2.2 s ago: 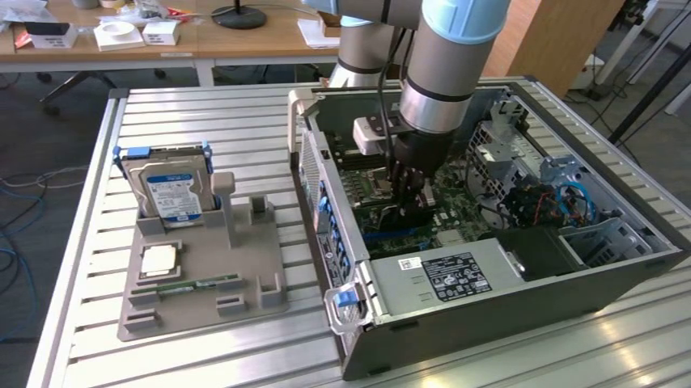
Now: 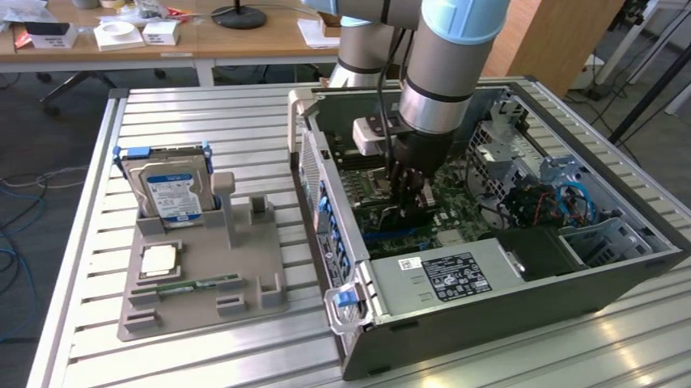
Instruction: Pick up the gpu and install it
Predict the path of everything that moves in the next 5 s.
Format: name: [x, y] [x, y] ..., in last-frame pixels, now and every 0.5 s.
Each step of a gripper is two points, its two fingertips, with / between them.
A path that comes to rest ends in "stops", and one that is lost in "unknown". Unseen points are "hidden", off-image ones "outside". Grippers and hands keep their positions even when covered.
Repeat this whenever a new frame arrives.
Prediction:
gripper: [395, 212]/[399, 221] [394, 211]/[400, 222] [395, 208]/[400, 220] [397, 201]/[403, 213] [399, 194]/[406, 205] [402, 186]/[408, 198] [405, 177]/[411, 189] [407, 169]/[414, 181] stops

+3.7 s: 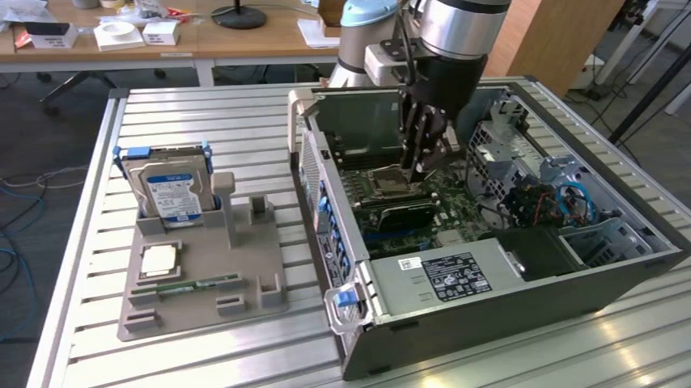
gripper: [407, 169]/[414, 181] [407, 169]/[414, 181] [408, 169]/[414, 181] [408, 170]/[414, 179] [411, 174]/[411, 175] [411, 175]/[411, 175] [410, 177]/[410, 177] [408, 182]/[409, 182] [407, 186]/[407, 186] stops

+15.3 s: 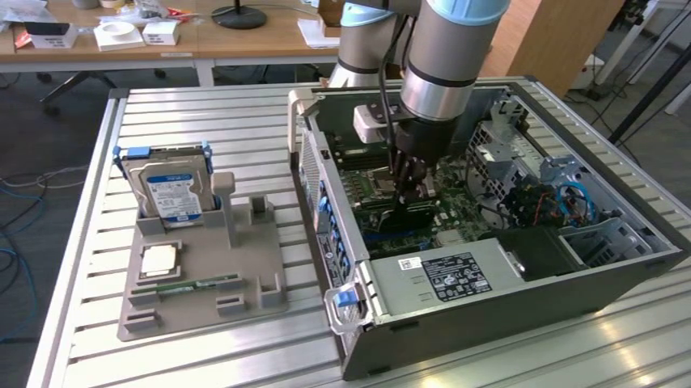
gripper: [398, 209]/[398, 209] [398, 209]/[398, 209] [398, 209]/[398, 210] [397, 210]/[397, 210] [397, 210]/[397, 210] [397, 210]/[397, 210] [398, 208]/[398, 209] [400, 203]/[400, 203] [402, 196]/[402, 196] [405, 187]/[405, 188] [407, 181]/[407, 181]

